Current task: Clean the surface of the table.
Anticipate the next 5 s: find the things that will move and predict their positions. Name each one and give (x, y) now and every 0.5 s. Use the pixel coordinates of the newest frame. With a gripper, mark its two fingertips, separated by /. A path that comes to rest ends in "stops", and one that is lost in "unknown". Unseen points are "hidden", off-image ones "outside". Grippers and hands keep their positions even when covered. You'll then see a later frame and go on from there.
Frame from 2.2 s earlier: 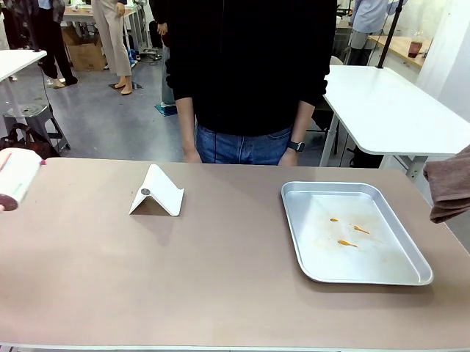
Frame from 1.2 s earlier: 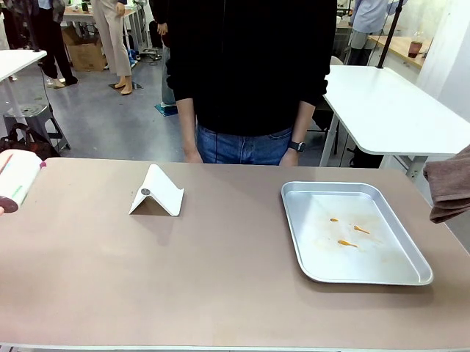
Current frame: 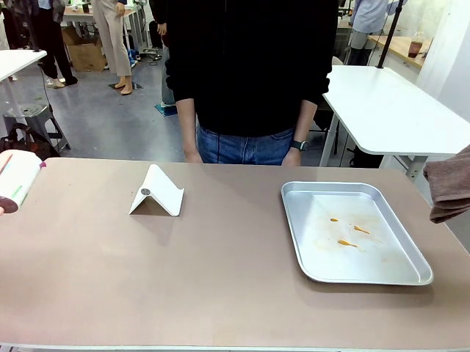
brown towel: (454, 183) (446, 195) (424, 207) (402, 215) (385, 221) (373, 229) (363, 233) (350, 238) (341, 240) (347, 234) (391, 209)
robot's right gripper: outside outside (424, 198)/(422, 196) (406, 197)/(404, 196) (385, 207)/(383, 207) (358, 227)/(355, 226) (345, 229)/(343, 229) (328, 239)/(326, 239) (323, 244)/(321, 243) (337, 227)/(335, 226) (390, 186)/(390, 183)

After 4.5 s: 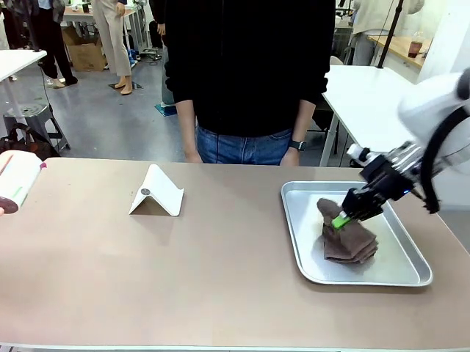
brown towel: (347, 234) (391, 209) (435, 185) (447, 176) (441, 178) (393, 192) (371, 199) (373, 194) (376, 192) (359, 211) (347, 222)
robot's right gripper: (337, 227)/(335, 226) (390, 186)/(390, 183) (454, 164)/(455, 160) (464, 158)/(466, 155) (455, 162)/(455, 159) (396, 179)/(394, 177) (370, 190)/(368, 190) (384, 178)/(382, 179) (376, 181)/(374, 182) (349, 210)/(347, 211) (339, 228)/(337, 228)

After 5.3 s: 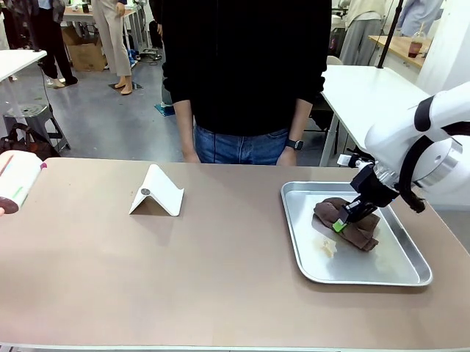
brown towel: (347, 224) (344, 230) (336, 242) (335, 248) (339, 246) (350, 223) (378, 194) (408, 176) (434, 167) (455, 161) (455, 161)
robot's right gripper: (338, 229)/(336, 229) (331, 236)/(330, 236) (325, 250)/(324, 250) (324, 258)/(323, 258) (331, 253)/(329, 254) (348, 225)/(346, 225) (374, 181)/(374, 180) (433, 152)/(434, 149) outside stops

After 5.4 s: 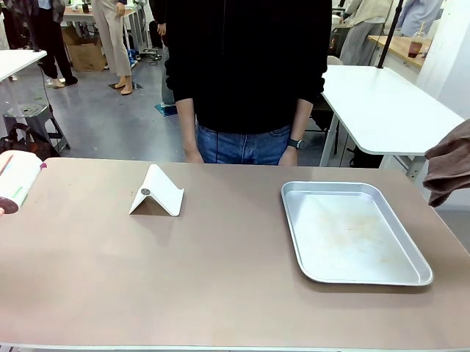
pink lint roller with black handle: (10, 178) (10, 178) (16, 175) (32, 166) (47, 157) (77, 157) (112, 160) (142, 164) (153, 166) (157, 169) (160, 171)
brown towel: (455, 161) (455, 161) (439, 162) (401, 165) (362, 167) (331, 174) (302, 181) (273, 185) (251, 193) (241, 198) (235, 202)
robot's left gripper: outside outside outside outside outside (93, 140)/(90, 146) (117, 153)/(113, 159) (122, 155)/(118, 161) (137, 157)/(133, 162) (147, 162)/(142, 168) (149, 165)/(144, 170)
robot's right gripper: outside outside outside outside (388, 144)/(390, 141) (303, 167)/(303, 165) (281, 175)/(281, 173) (274, 174)/(274, 172) (250, 183)/(249, 182) (228, 196)/(228, 195) (222, 191)/(222, 189)

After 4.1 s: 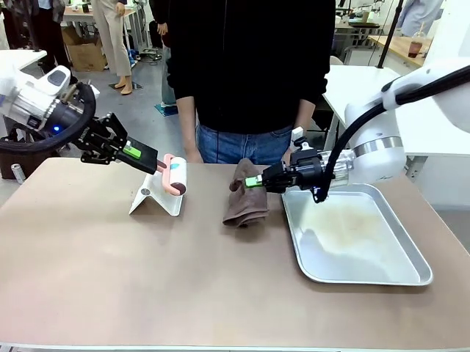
pink lint roller with black handle: (155, 166) (158, 169) (161, 172) (161, 175) (160, 176) (159, 180) stops
brown towel: (247, 195) (240, 199) (233, 203) (238, 208) (243, 214) (245, 216) stops
robot's left gripper: (140, 157)/(136, 163) (148, 164)/(143, 169) (149, 165)/(144, 170) (148, 166)/(144, 171) (147, 168)/(143, 173) (147, 170)/(142, 175) (145, 175)/(139, 179) (147, 172)/(142, 176) stops
robot's right gripper: (246, 186)/(246, 184) (226, 197)/(225, 195) (224, 191)/(224, 189) (245, 196)/(244, 194) (246, 208)/(245, 207) stops

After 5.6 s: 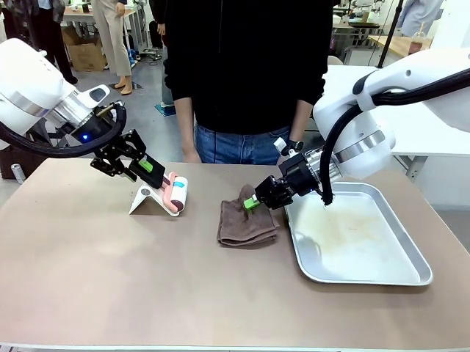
robot's left gripper: (151, 172)/(138, 180) (148, 155)/(124, 172) (144, 147)/(119, 165) (132, 142)/(109, 161) (132, 143)/(109, 161) (90, 144)/(73, 169) (9, 161)/(9, 191) outside outside stops
robot's right gripper: (257, 212)/(245, 202) (258, 212)/(246, 202) (258, 210)/(242, 203) (262, 199)/(244, 206) (274, 173)/(255, 184) (322, 171)/(303, 164) (397, 171)/(392, 146) (450, 187)/outside (451, 189)/outside stops

